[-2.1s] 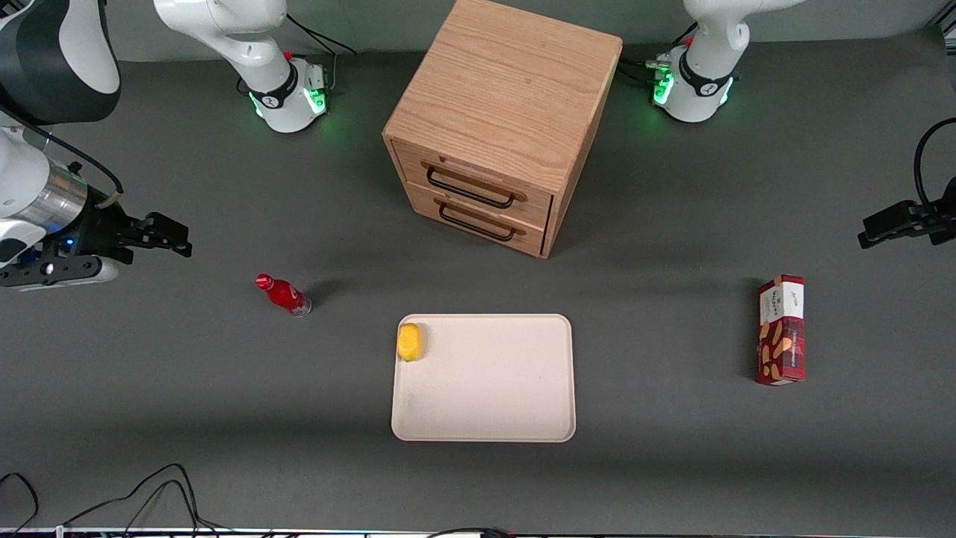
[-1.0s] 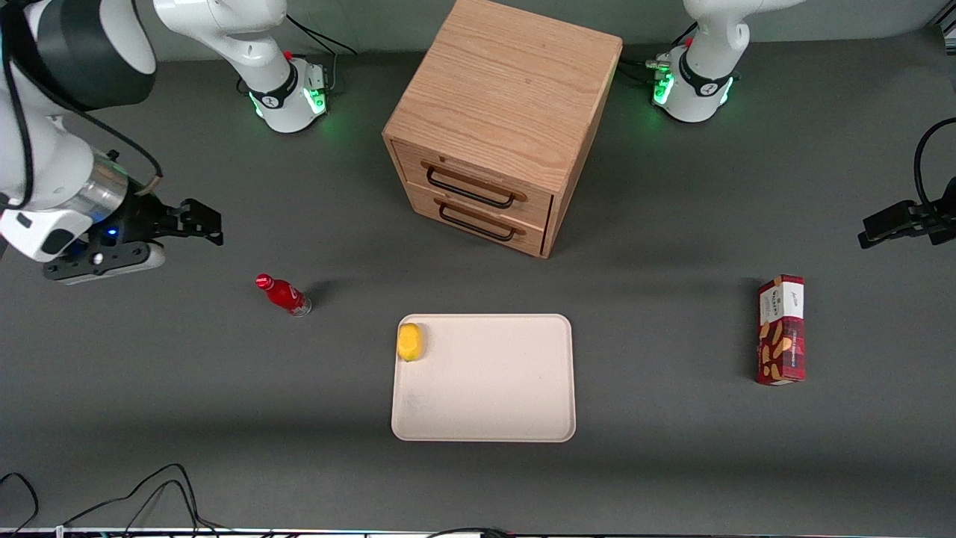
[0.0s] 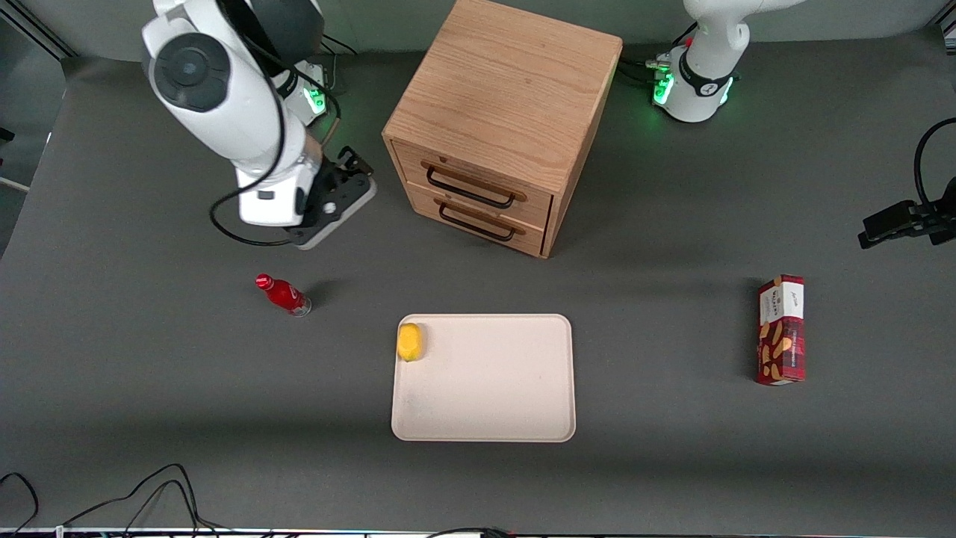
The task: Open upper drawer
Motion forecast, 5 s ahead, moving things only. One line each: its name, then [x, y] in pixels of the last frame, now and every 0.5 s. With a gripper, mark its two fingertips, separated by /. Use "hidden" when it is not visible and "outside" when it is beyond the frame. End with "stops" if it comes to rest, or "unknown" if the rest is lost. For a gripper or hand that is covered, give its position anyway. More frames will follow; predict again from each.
upper wooden drawer with black handle: [496, 127] [496, 127] [496, 127] [496, 127] [496, 127] [496, 127] [496, 127] [496, 127] [491, 136] [490, 140] [487, 147]
gripper: [322, 228]/[364, 192] [391, 238]/[418, 193] [435, 228]/[456, 183] [453, 225]/[472, 180] [453, 232]/[473, 188] [454, 233]/[472, 189] [453, 237]/[471, 193] [453, 238]/[471, 195] [449, 251]/[467, 209] [447, 256]/[465, 214] [441, 265]/[461, 223]

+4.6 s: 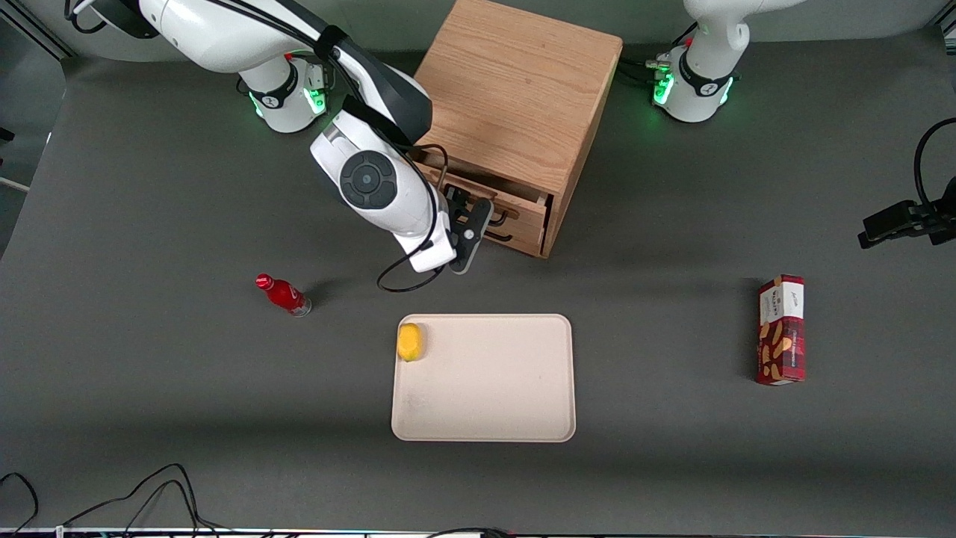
upper wooden drawer with black handle: [490, 140] [486, 149] [483, 157] [479, 166] [474, 175] [470, 184] [468, 191] [464, 199] [461, 207] [460, 210] [457, 217]
gripper: [447, 256]/[465, 214] [440, 268]/[460, 226] [440, 277]/[458, 234] [434, 286]/[453, 243] [428, 294]/[448, 251] [421, 306]/[442, 263] [415, 313]/[437, 272] [406, 320]/[430, 279] [398, 327]/[423, 286] [396, 330]/[421, 289] [392, 338]/[419, 297]

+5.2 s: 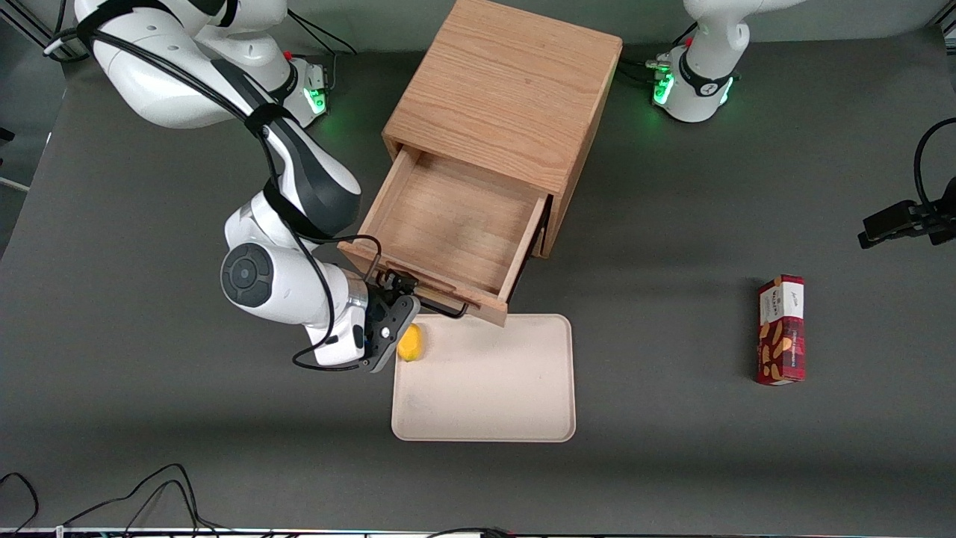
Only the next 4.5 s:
upper wooden drawer with black handle: [456, 220] [451, 232] [447, 241] stops
gripper: [391, 340]/[417, 299] [378, 354]/[406, 313] [376, 364]/[405, 324] [373, 371]/[402, 331] [373, 371]/[403, 331] [352, 355]/[384, 310] [292, 309]/[330, 269] [213, 252]/[263, 224] [188, 228]/[243, 217] [154, 230]/[207, 225]

